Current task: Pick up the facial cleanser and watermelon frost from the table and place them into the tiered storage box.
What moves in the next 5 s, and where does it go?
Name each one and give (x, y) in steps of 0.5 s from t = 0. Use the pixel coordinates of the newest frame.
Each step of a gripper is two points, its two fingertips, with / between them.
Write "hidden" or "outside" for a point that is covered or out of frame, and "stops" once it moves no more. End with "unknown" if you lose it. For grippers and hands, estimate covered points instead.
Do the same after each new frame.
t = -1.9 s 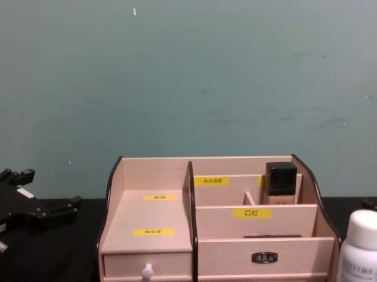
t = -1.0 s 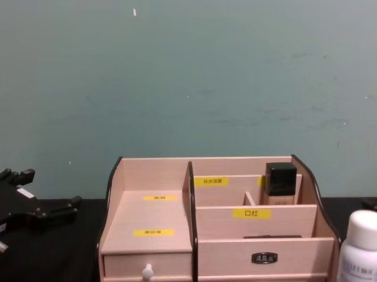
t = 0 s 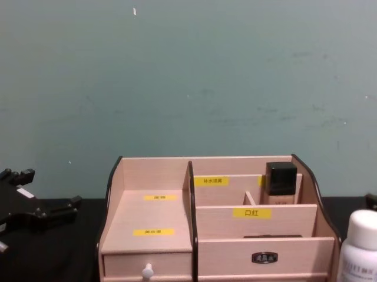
white spray bottle: (358, 278) (358, 278) (358, 278) (358, 278) (358, 278) (358, 278) (358, 278) (353, 248) (349, 217) (345, 187) (309, 173)
right gripper: (368, 201)/(376, 176) outside (358, 190)/(376, 167) (354, 240)/(376, 212) (346, 271)/(376, 240) (329, 273)/(374, 247) (325, 273)/(362, 254) (322, 240)/(359, 222) (318, 207)/(355, 191) (315, 173)/(351, 160) (281, 160)/(314, 147)

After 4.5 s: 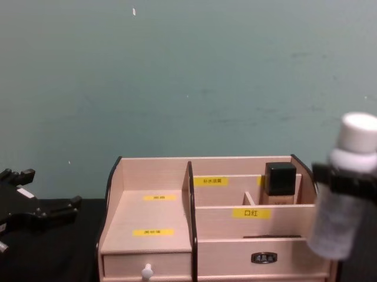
white spray bottle: (345, 187) (309, 173) (273, 159) (237, 145) (231, 162) (228, 174) (227, 177) (223, 181) (220, 184) stops
right gripper: (315, 173)/(351, 160) (281, 160)/(314, 147) (248, 146)/(276, 134) (214, 133)/(239, 122) (209, 151)/(234, 139) (206, 164)/(231, 150) (209, 166)/(238, 151) (217, 168)/(253, 149) (226, 184)/(267, 160) (282, 251)/(321, 240) outside

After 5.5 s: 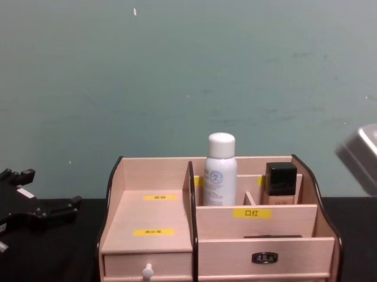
clear cream jar with blue lid: hidden hidden hidden hidden hidden hidden (167, 207) (158, 192) (158, 196) (158, 202) (158, 204)
right gripper: outside outside outside outside outside outside (146, 200)/(184, 177) (137, 184)/(174, 164) (138, 189)/(174, 170) (138, 193)/(175, 174) (135, 189)/(179, 167)

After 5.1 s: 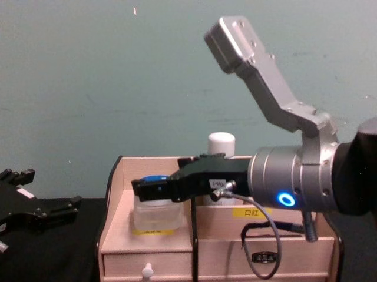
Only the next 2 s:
right gripper: (134, 187)/(180, 164) (184, 114)/(234, 88) (306, 81)/(362, 56) (363, 124)/(376, 101) (370, 147)/(376, 125)

